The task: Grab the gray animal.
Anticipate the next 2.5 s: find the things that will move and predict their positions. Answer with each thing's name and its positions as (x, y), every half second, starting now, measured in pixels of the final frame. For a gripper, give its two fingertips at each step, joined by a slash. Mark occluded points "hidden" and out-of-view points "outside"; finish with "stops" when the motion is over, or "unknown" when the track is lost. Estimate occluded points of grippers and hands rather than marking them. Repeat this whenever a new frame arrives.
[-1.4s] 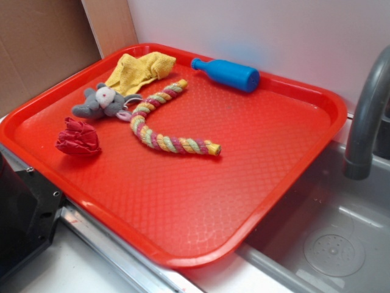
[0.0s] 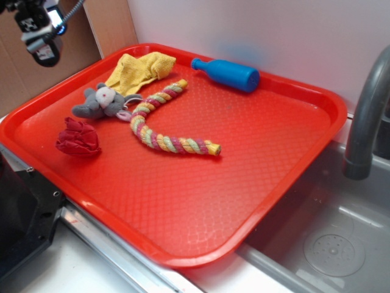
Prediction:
gray plush animal: (105, 104) (105, 104) (99, 101) (95, 68) (92, 35) (88, 9)
robot's right gripper: (69, 37)/(68, 61) (96, 66)/(98, 92) (106, 96)/(108, 121) (114, 103)/(115, 122) (94, 68)/(107, 77) (91, 10)/(113, 11)

